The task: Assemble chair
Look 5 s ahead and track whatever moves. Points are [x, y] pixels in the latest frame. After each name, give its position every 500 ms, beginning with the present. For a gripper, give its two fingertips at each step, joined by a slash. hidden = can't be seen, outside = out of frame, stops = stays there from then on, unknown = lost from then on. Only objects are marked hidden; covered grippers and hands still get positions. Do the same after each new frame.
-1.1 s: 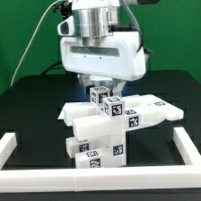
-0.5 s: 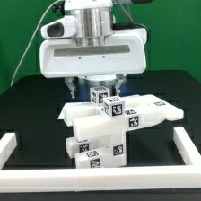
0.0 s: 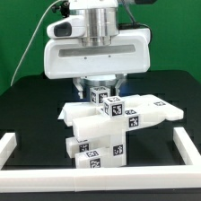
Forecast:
white tagged chair nut: [100, 96] [98, 96] [102, 96] [104, 95] [105, 95] [105, 95] [105, 95] [102, 96] [99, 97] [96, 98] [97, 98]
white chair assembly: [114, 126] [114, 126] [116, 126] [117, 126] [117, 126] [117, 126] [117, 127] [116, 127] [111, 129] [105, 130] [103, 130]
gripper: [88, 97]/[110, 95] [93, 96]/[107, 97] [101, 94]/[109, 97] [101, 93]/[111, 99] [89, 94]/[119, 95] [90, 97]/[122, 93] [99, 95]/[113, 95] [99, 95]/[110, 97] [97, 96]/[103, 98] [96, 96]/[96, 100] [98, 96]/[96, 100]

